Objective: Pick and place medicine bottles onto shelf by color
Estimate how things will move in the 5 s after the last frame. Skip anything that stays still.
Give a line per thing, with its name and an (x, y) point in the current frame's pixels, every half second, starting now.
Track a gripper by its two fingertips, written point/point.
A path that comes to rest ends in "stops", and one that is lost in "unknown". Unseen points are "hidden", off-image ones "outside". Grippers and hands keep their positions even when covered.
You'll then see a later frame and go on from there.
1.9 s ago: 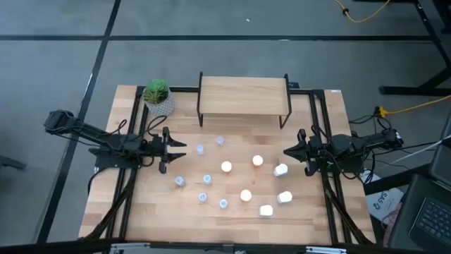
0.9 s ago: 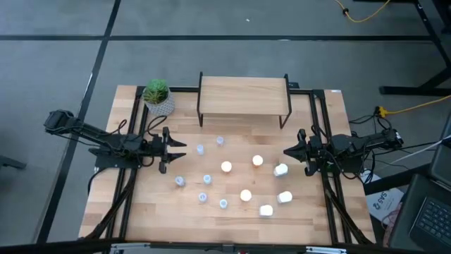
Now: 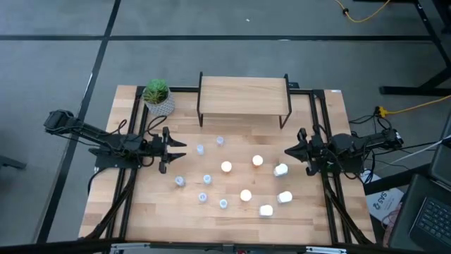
robot's right gripper: (285, 152)/(285, 151) (300, 153)/(298, 150) (298, 144)/(295, 132) (290, 155)/(291, 146) (283, 170)/(283, 161) (280, 171)/(280, 161) (283, 173)/(283, 160) (286, 176)/(287, 163) (283, 175)/(284, 163) (281, 175)/(282, 163) (281, 173)/(281, 165)

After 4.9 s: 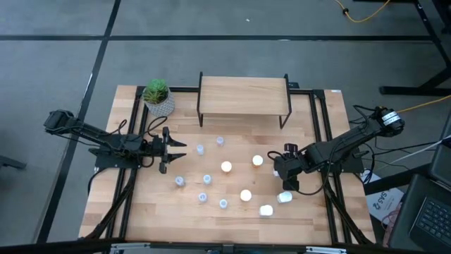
white medicine bottle with blue label: (280, 170) (271, 139) (269, 111) (270, 84) (271, 82) (271, 84) (271, 84) hidden hidden hidden hidden
robot's right gripper: (281, 173)/(281, 165) (276, 158)/(276, 149) (272, 91)/(274, 82) (270, 81)/(272, 74) (271, 82)/(274, 76) (270, 83)/(275, 73) (274, 88)/(277, 78) (268, 102)/(269, 96) (267, 96)/(268, 93) (269, 92)/(270, 89) (268, 88)/(268, 85)

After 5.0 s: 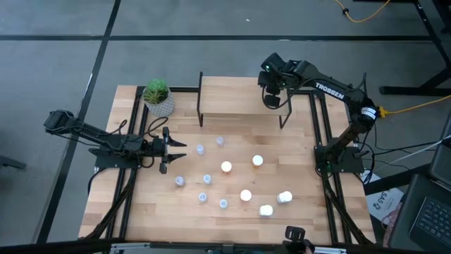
robot's right gripper: (268, 88)/(268, 85) (277, 109)/(278, 106) (301, 151)/(303, 149) (285, 189)/(286, 186) (283, 199)/(284, 195) (284, 202)/(285, 196) (272, 214)/(275, 200) (270, 217)/(270, 203) (267, 217)/(267, 204) (268, 201)/(268, 192) (262, 133)/(264, 123)

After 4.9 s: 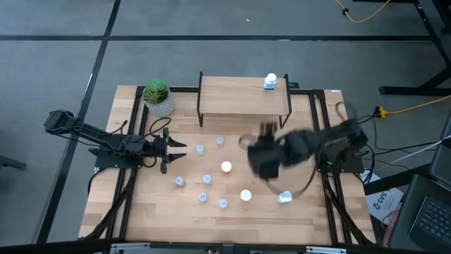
robot's right gripper: (258, 149)/(258, 139) (276, 107)/(278, 98) (275, 104)/(275, 97) (273, 102)/(273, 92) (271, 100)/(273, 90) (273, 99)/(275, 89) (271, 98)/(276, 89) (273, 96)/(278, 88) (272, 97)/(278, 86) (274, 94)/(282, 83) (277, 110)/(282, 104)

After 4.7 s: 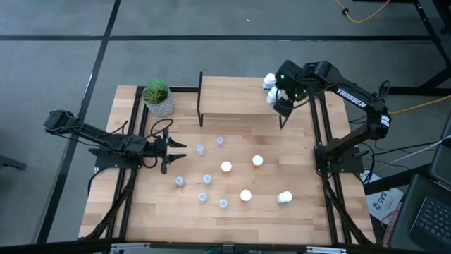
robot's right gripper: (282, 106)/(290, 96) (275, 108)/(278, 104) (273, 102)/(275, 99) (266, 100)/(268, 97) (270, 101)/(273, 97) (269, 99)/(271, 96) (279, 104)/(282, 100) (287, 92)/(291, 89) (285, 91)/(288, 89) (278, 91)/(282, 89) (280, 92)/(283, 90)

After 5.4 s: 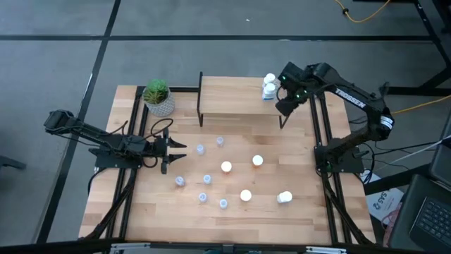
robot's right gripper: (290, 105)/(294, 103) (301, 135)/(303, 132) (290, 172)/(292, 169) (285, 186)/(286, 182) (290, 195)/(291, 191) (288, 197)/(290, 187) (290, 202)/(290, 191) stops

